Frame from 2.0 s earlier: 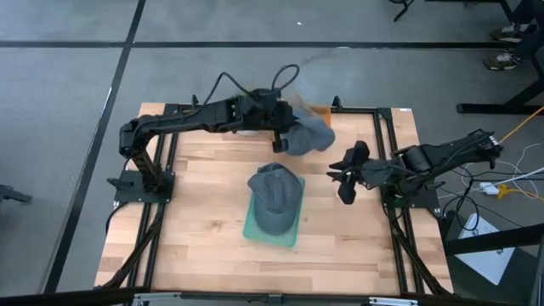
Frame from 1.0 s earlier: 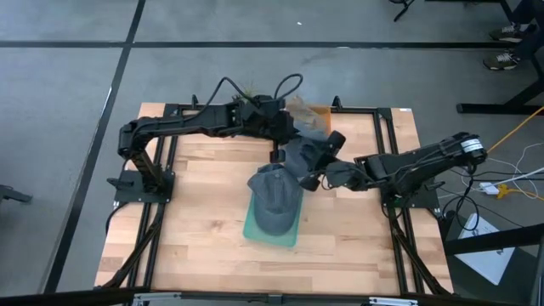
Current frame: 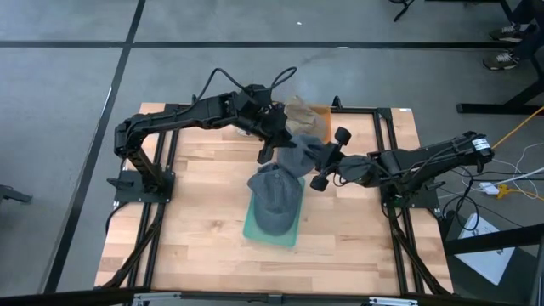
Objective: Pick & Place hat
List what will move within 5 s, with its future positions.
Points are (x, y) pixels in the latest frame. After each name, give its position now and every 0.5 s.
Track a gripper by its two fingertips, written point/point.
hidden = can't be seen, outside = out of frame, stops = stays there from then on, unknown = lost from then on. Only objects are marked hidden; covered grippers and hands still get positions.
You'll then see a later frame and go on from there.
blue-gray baseball cap: (300, 156) (308, 163) (316, 170) (325, 178) (321, 192) (319, 195) (317, 193) (314, 192) (292, 198) (278, 204) (278, 205)
robot's left gripper: (295, 144)/(295, 146) (294, 144)/(293, 146) (297, 137)/(295, 147) (308, 148)/(302, 163) (320, 166)/(312, 181) (317, 183)/(313, 190) (311, 184)/(311, 185) (308, 180)/(308, 181) (300, 184)/(300, 185) (280, 198)/(280, 199) (280, 197)/(280, 198)
robot's right gripper: (305, 151)/(308, 145) (316, 153)/(316, 153) (336, 156)/(336, 156) (329, 164)/(329, 164) (323, 181)/(323, 180) (323, 187)/(323, 187) (326, 190)/(326, 189) (341, 200)/(341, 191) (363, 178)/(367, 168) (366, 179)/(371, 170) (364, 180)/(369, 172)

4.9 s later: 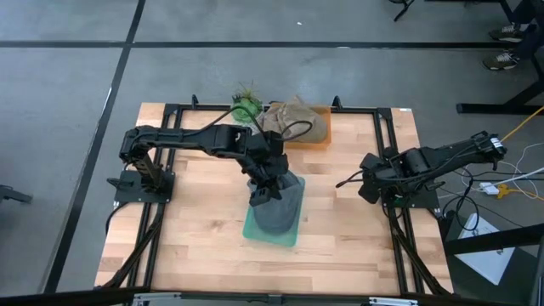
robot's left gripper: (279, 197)/(279, 198) (280, 203)/(280, 204) (275, 196)/(275, 197) (273, 189)/(272, 195) (273, 188)/(272, 197) (273, 184)/(274, 193) (283, 182)/(281, 192) (298, 177)/(294, 189) (304, 173)/(301, 186) (308, 173)/(306, 186) (308, 172)/(307, 186)
robot's right gripper: (364, 180)/(369, 172) (364, 180)/(369, 171) (363, 179)/(368, 170) (361, 178)/(365, 169) (361, 177)/(365, 167) (361, 177)/(365, 168) (358, 174)/(363, 165) (340, 187)/(339, 177) (355, 198)/(350, 187) (351, 199)/(346, 187) (345, 196)/(342, 185)

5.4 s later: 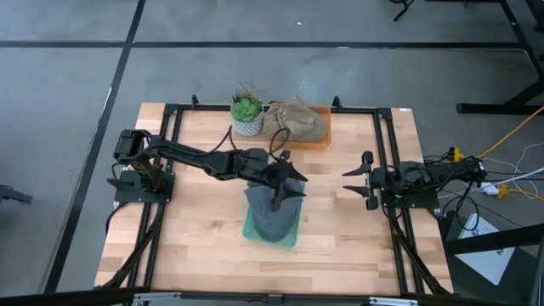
robot's left gripper: (307, 180)/(305, 194) (263, 169)/(262, 182) (230, 172)/(227, 185) (225, 172)/(222, 185) (217, 172)/(215, 185) stops

